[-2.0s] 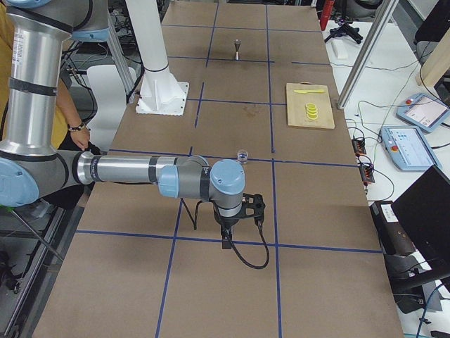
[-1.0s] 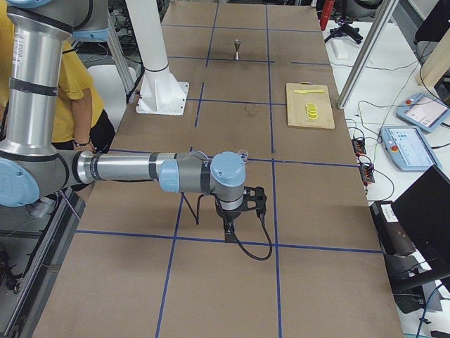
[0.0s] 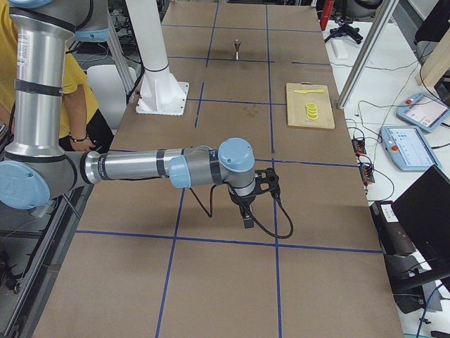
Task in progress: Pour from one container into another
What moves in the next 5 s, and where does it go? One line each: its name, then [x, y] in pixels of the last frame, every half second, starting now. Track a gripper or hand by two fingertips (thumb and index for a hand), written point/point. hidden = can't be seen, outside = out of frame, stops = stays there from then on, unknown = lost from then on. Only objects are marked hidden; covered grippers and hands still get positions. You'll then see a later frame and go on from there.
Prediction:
person's hand: [95, 146]/[91, 152] [74, 184]/[69, 190] [54, 221]/[46, 227] outside outside outside outside outside outside outside outside
robot's left gripper: outside outside outside/[266, 6] [271, 11]/[264, 16] [260, 16]/[257, 21] [249, 26]/[248, 32] [246, 30]/[245, 37] [243, 36]/[242, 43] [241, 40]/[240, 47] [240, 44]/[238, 51] [238, 47]/[236, 54]

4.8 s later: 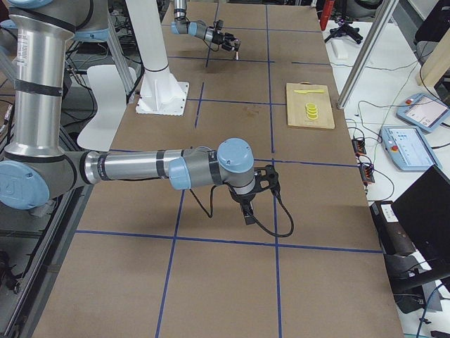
steel jigger: [237, 50] [237, 50] [237, 50] [237, 50] [237, 49] [237, 48] [237, 47] [235, 48] [234, 50] [238, 53] [243, 57]
robot's left gripper: [238, 46]/[237, 53] [237, 50]/[236, 57] [238, 53]/[237, 58] [238, 52]/[237, 57] [238, 53]/[238, 56] [239, 54]/[238, 55] [239, 49]/[238, 51] [236, 50]/[235, 51] [236, 55]/[233, 56] [243, 59]/[239, 60] [244, 64]/[240, 65]

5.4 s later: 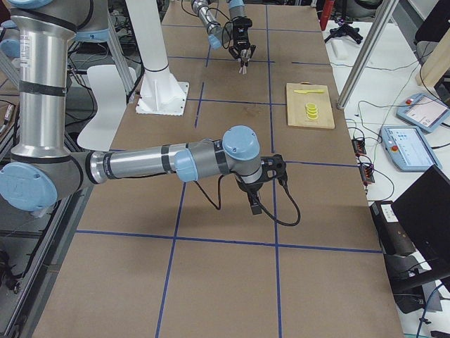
robot's right gripper: [252, 185]/[257, 209] [252, 160]/[254, 182] [246, 131]/[245, 151] [245, 122]/[243, 140] [241, 124]/[239, 139] [242, 130]/[240, 144] [244, 141]/[242, 156] [244, 143]/[243, 157] [245, 146]/[244, 160] [246, 150]/[245, 163] [246, 153]/[245, 166]

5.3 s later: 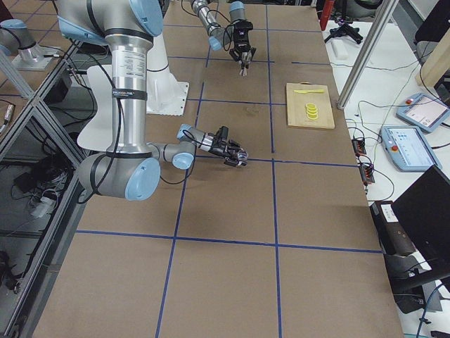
small clear glass cup: [243, 157] [243, 156] [243, 155] [243, 143] [245, 135] [249, 132] [251, 128] [253, 125] [253, 112] [253, 95] [253, 81]
robot's right gripper: [247, 155]/[246, 165] [247, 156]/[246, 164] [248, 155]/[247, 162] [248, 140]/[248, 148] [249, 128]/[251, 136] [254, 125]/[255, 133] [256, 125]/[258, 132] [257, 123]/[260, 130] [255, 109]/[258, 116] [253, 94]/[257, 100] [256, 77]/[259, 82]

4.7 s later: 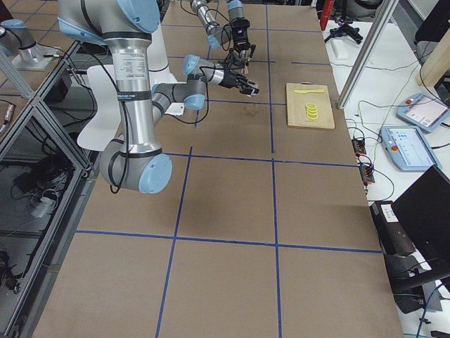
small clear glass cup: [252, 89] [253, 77] [254, 65] [252, 62] [251, 62] [249, 61] [248, 60] [248, 60] stops
robot's right gripper: [255, 86]/[258, 92] [256, 72]/[259, 77] [256, 62]/[260, 65] [254, 62]/[258, 64] [253, 62]/[257, 63] [251, 62]/[256, 62] [250, 61]/[254, 61] stops

